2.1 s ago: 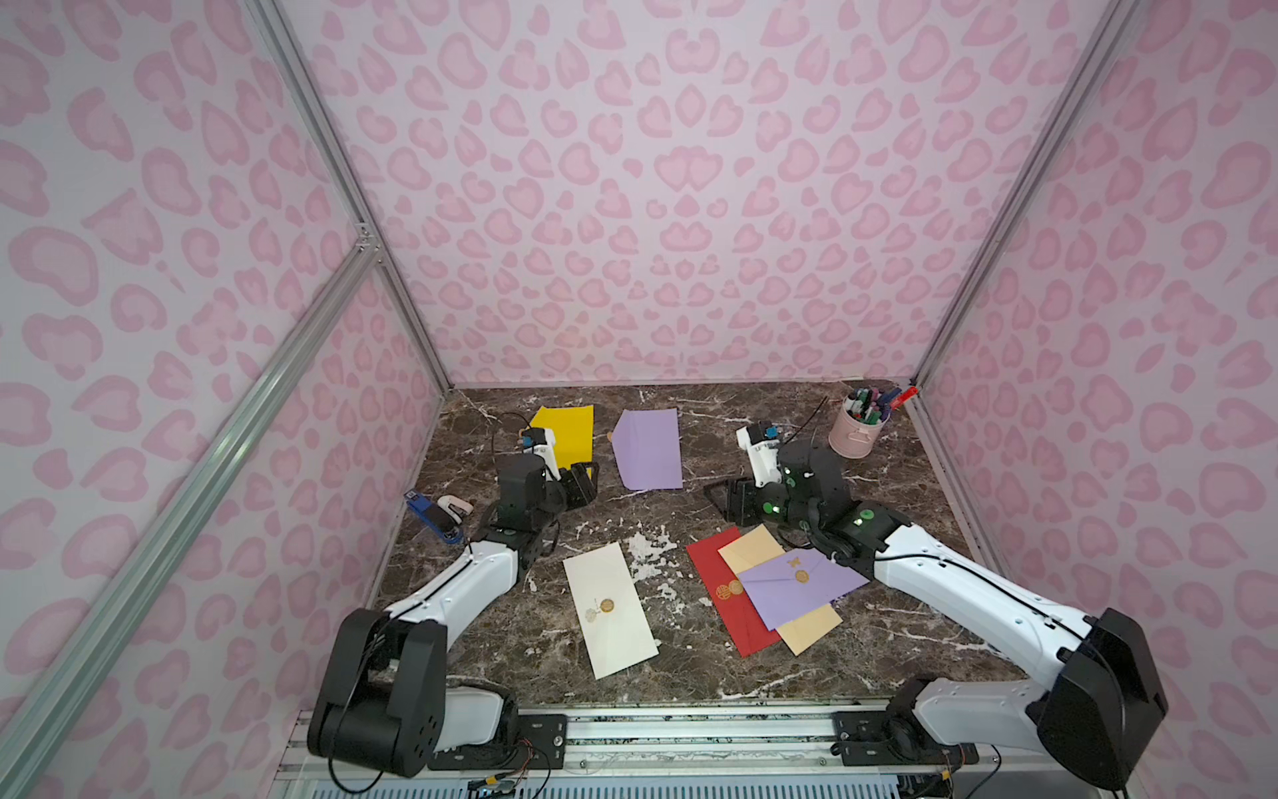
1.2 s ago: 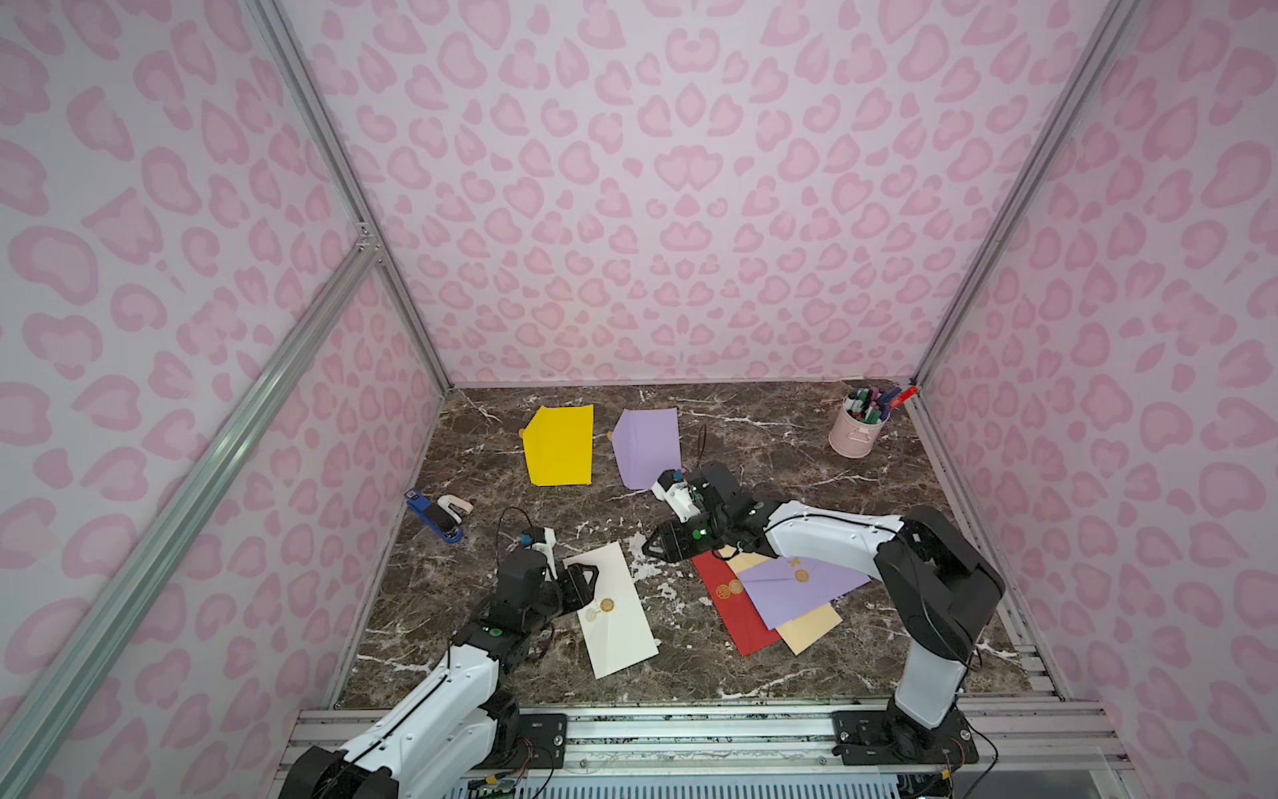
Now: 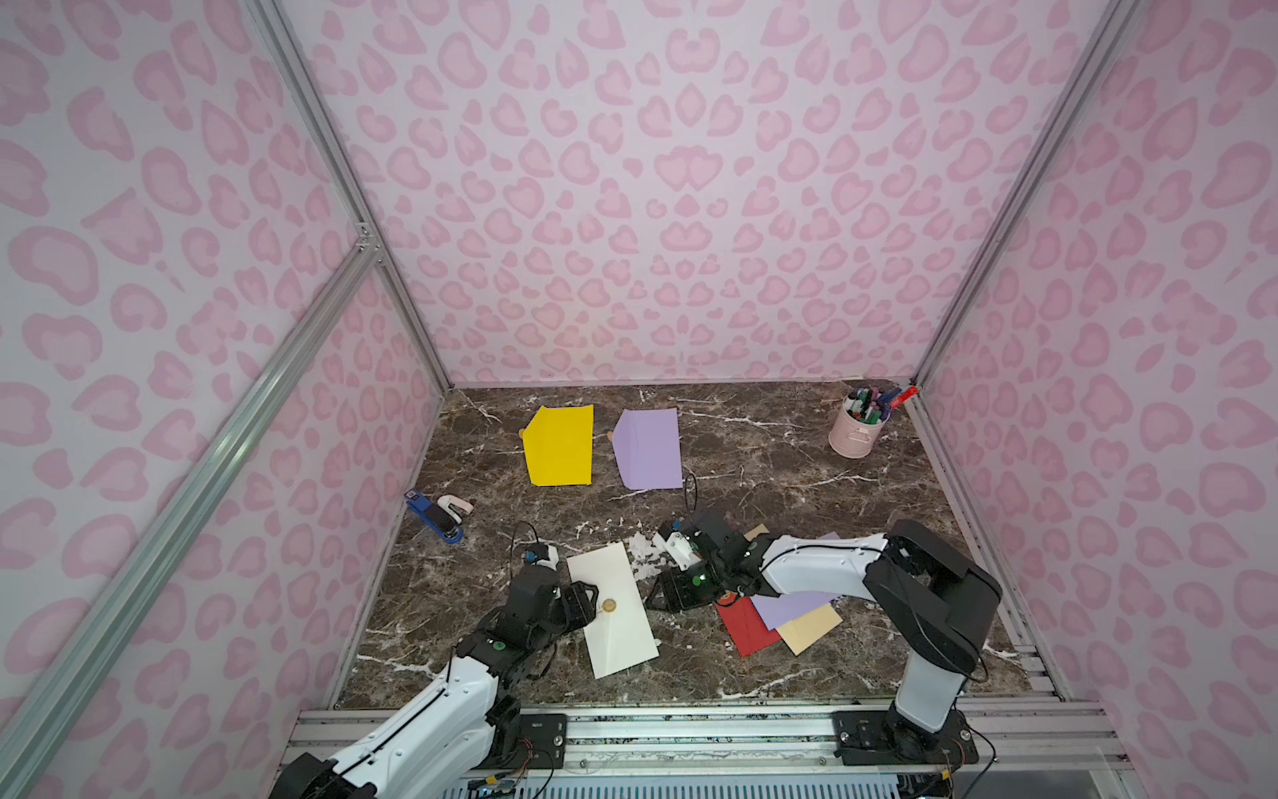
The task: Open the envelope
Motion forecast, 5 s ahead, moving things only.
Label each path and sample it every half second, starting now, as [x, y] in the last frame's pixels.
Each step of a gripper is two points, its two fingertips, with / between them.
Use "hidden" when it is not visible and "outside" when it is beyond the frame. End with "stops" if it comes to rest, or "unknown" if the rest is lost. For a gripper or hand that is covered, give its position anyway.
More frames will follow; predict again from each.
white envelope with gold seal: [609, 609] [611, 609] [613, 609] [613, 607] [613, 607] [613, 607] [612, 607] [611, 606] [611, 605] [611, 600] [622, 559]
robot's left gripper: [576, 600]/[597, 592] [586, 585]/[591, 583] [588, 593]/[589, 593] [586, 599]/[587, 598] [586, 599]/[587, 598] [586, 599]/[587, 599] [587, 598]/[588, 598] [587, 598]/[588, 598] [589, 598]/[589, 598] [590, 586]/[592, 586] [575, 557]/[601, 552]
robot's right gripper: [647, 606]/[665, 601] [645, 606]/[663, 602] [645, 606]/[663, 602] [644, 613]/[661, 609] [634, 617]/[650, 616] [631, 615]/[645, 616] [624, 606]/[635, 608] [625, 605]/[633, 607] [621, 602]/[625, 603] [623, 602]/[623, 602] [634, 563]/[634, 563]

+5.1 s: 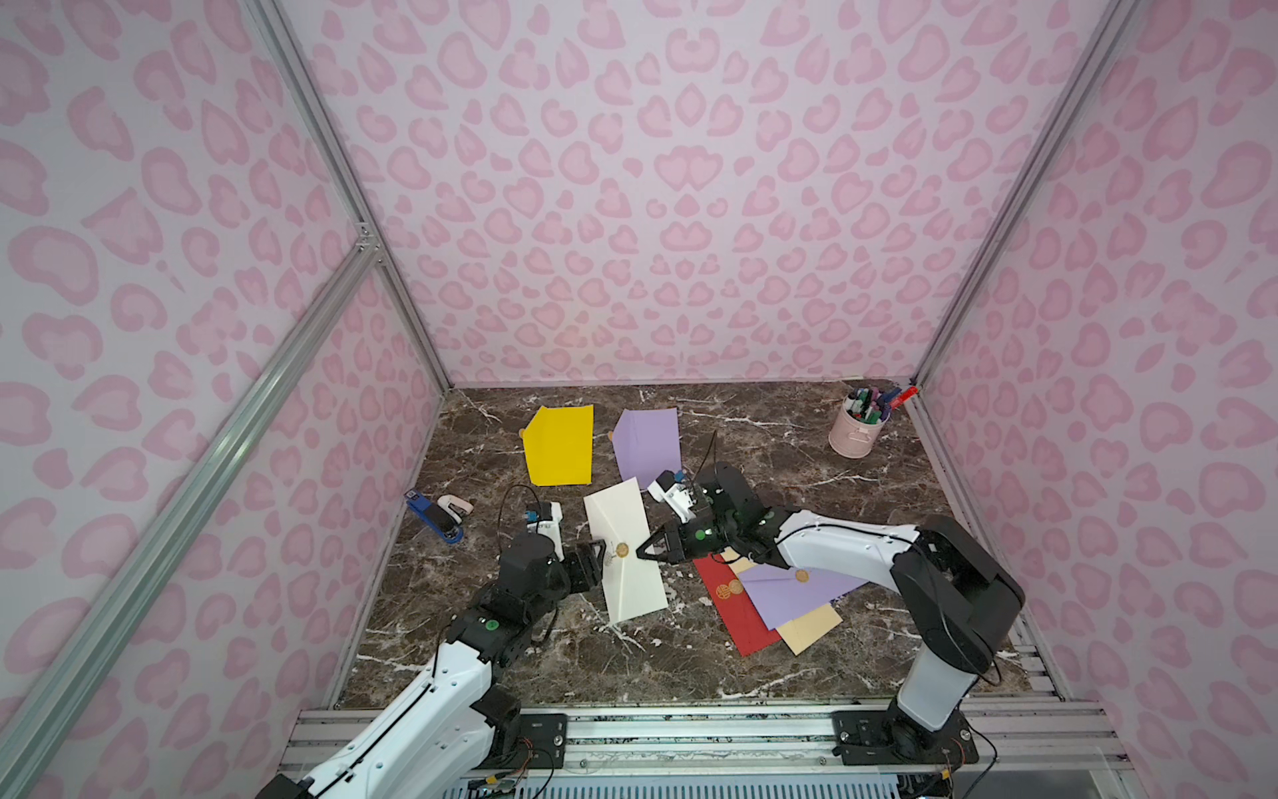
white envelope with gold seal: [625, 549] [658, 502] [679, 481] [683, 474] [679, 481] [663, 495] [662, 493] [667, 495] [673, 496] [675, 489] [673, 478]
robot's left gripper: [576, 549]/[605, 544] [596, 504]/[639, 505] [619, 495]/[655, 505] [624, 492]/[651, 514] [628, 491]/[653, 518] [643, 499]/[653, 515] [651, 509]/[651, 510] [657, 508]/[657, 509] [660, 511]/[660, 512] [644, 493]/[665, 518] [607, 485]/[641, 504]
robot's right gripper: [638, 553]/[638, 553] [675, 510]/[675, 509] [693, 492]/[693, 492] [700, 486]/[700, 486] [701, 495]/[701, 494] [685, 508]/[685, 507] [683, 507]/[683, 507] [682, 500]/[682, 494] [681, 484]/[681, 483] [682, 479]/[682, 479] [682, 451]/[683, 451]

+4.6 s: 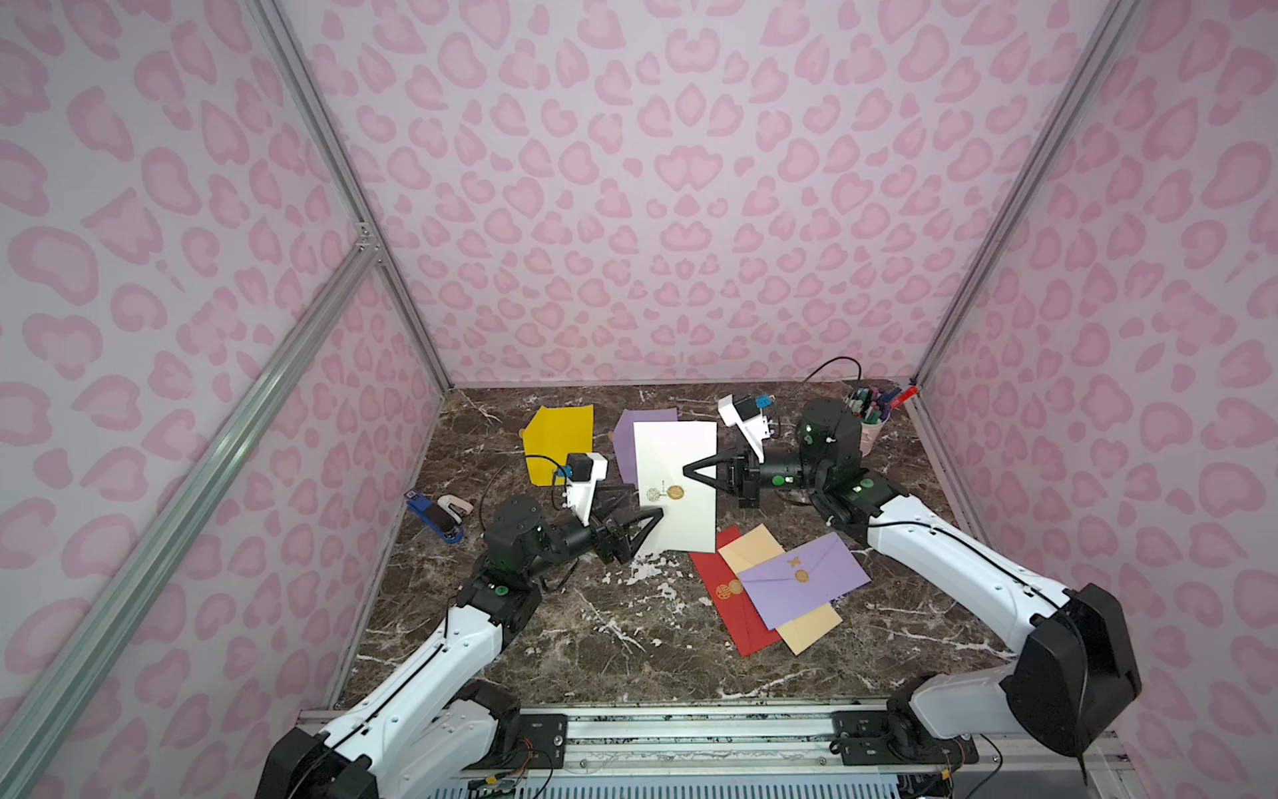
white envelope with gold seal: [675, 487] [673, 475] [667, 471] [663, 472] [658, 473] [656, 471] stops
robot's left gripper: [635, 488]/[661, 512] [607, 486]/[643, 504] [619, 487]/[659, 507] [614, 486]/[655, 504] [600, 479]/[643, 493] [595, 478]/[638, 490] [589, 478]/[633, 490] [586, 479]/[631, 490] [582, 479]/[628, 490] [577, 480]/[625, 490] [572, 479]/[621, 488]
robot's right gripper: [684, 470]/[684, 470] [680, 453]/[680, 453] [677, 447]/[677, 447] [664, 450]/[664, 450] [662, 453]/[663, 452] [661, 453]/[661, 453] stops

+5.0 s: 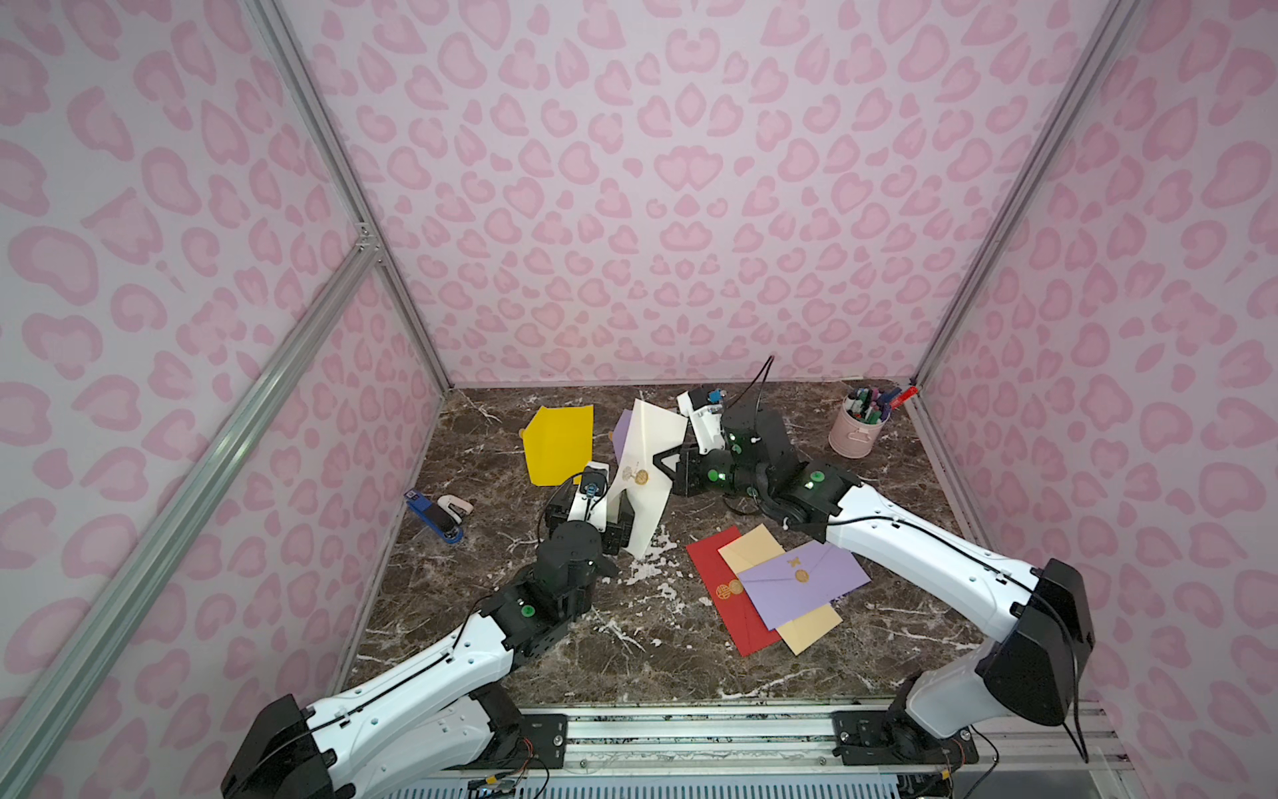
white envelope with gold seal: [647, 475] [645, 475] [643, 477] [642, 477] [641, 477] [639, 477] [639, 478] [637, 482] [634, 489] [632, 506] [641, 502]
robot's left gripper: [572, 479]/[621, 489] [566, 479]/[616, 486] [563, 480]/[613, 487] [562, 481]/[612, 488] [562, 482]/[612, 489] [560, 482]/[611, 489] [558, 482]/[610, 487] [552, 481]/[605, 484] [534, 484]/[589, 481] [533, 486]/[588, 483] [543, 495]/[598, 499]
robot's right gripper: [654, 460]/[655, 460] [653, 461]/[654, 461] [652, 462]/[652, 462] [651, 463]/[651, 463] [650, 464]/[651, 464] [650, 464]/[651, 464] [651, 465]/[651, 464] [651, 470]/[651, 469] [649, 476]/[649, 476] [637, 508]/[637, 508] [658, 482]/[658, 481]

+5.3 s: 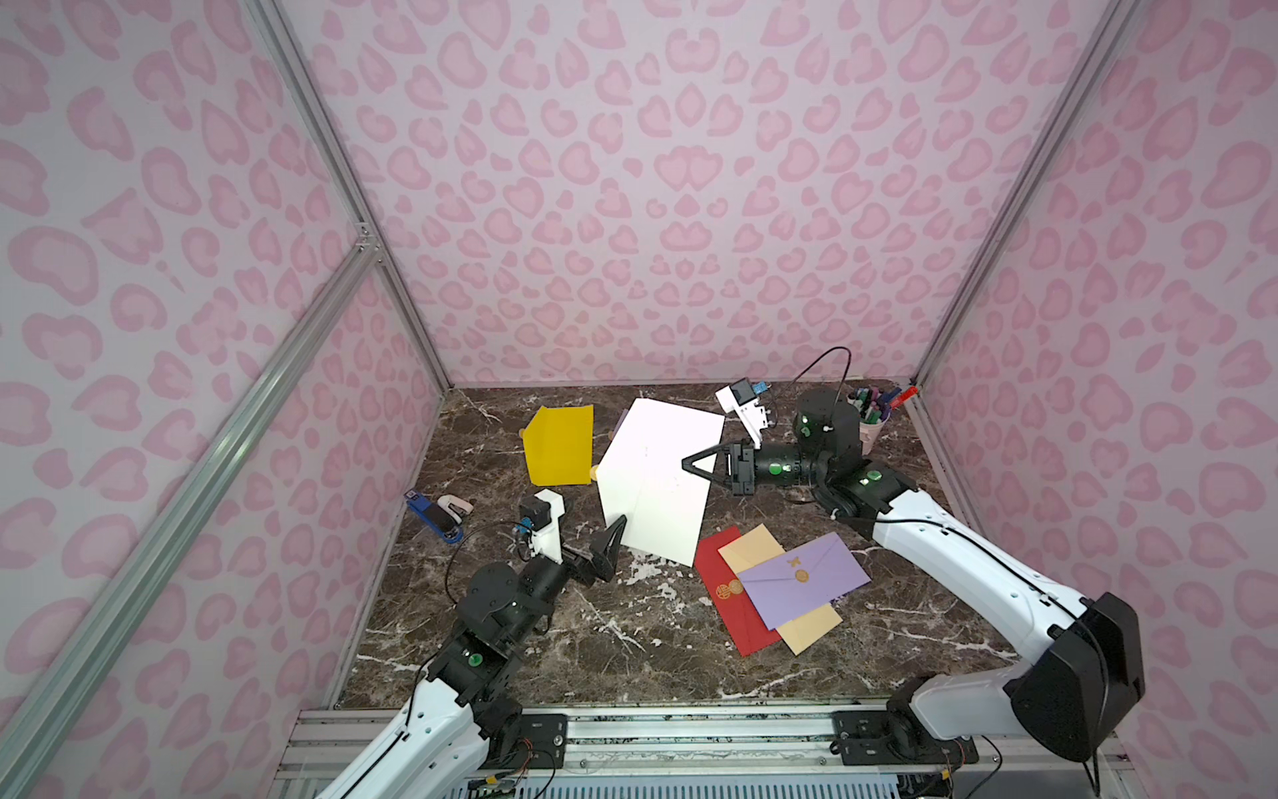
white envelope with gold seal: [661, 479] [665, 487] [670, 487] [668, 482] [643, 474] [667, 444] [720, 394] [733, 417] [733, 439] stops
robot's left gripper: [578, 496]/[624, 518] [625, 504]/[642, 520] [630, 510]/[631, 511] [629, 510]/[630, 511] [637, 510]/[638, 511] [638, 465]/[639, 466] [696, 402]/[697, 402] [725, 424]/[726, 424] [717, 449]/[718, 448] [707, 450]/[717, 443] [696, 460]/[712, 449]
robot's right gripper: [683, 464]/[683, 464] [686, 471]/[686, 470] [691, 469]/[691, 469] [692, 468]/[699, 463] [657, 476]/[670, 472] [693, 463]/[712, 459] [765, 482]/[787, 480] [779, 492]/[802, 490] stops

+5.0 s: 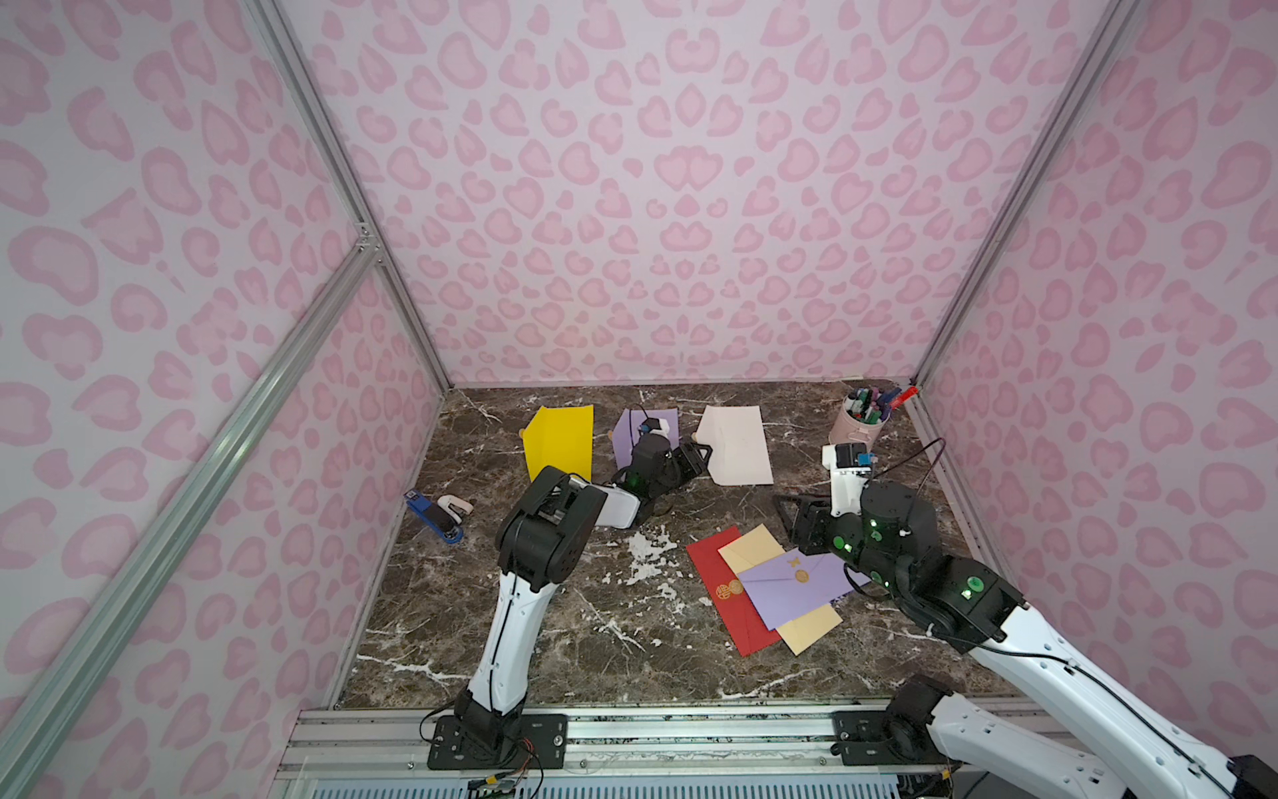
robot's left gripper: [696, 459]/[712, 448] [740, 443]/[759, 441] [731, 500]/[749, 509] [734, 531]/[751, 542] [737, 538]/[754, 550] [739, 540]/[756, 552] [742, 550]/[760, 564] [760, 556]/[776, 570] [772, 563]/[784, 575] [785, 571]/[793, 578] [794, 574]/[795, 575]
robot's right gripper: [774, 498]/[796, 497] [787, 510]/[808, 513] [786, 552]/[803, 556] [790, 572]/[807, 578] [817, 578]/[833, 585] stops

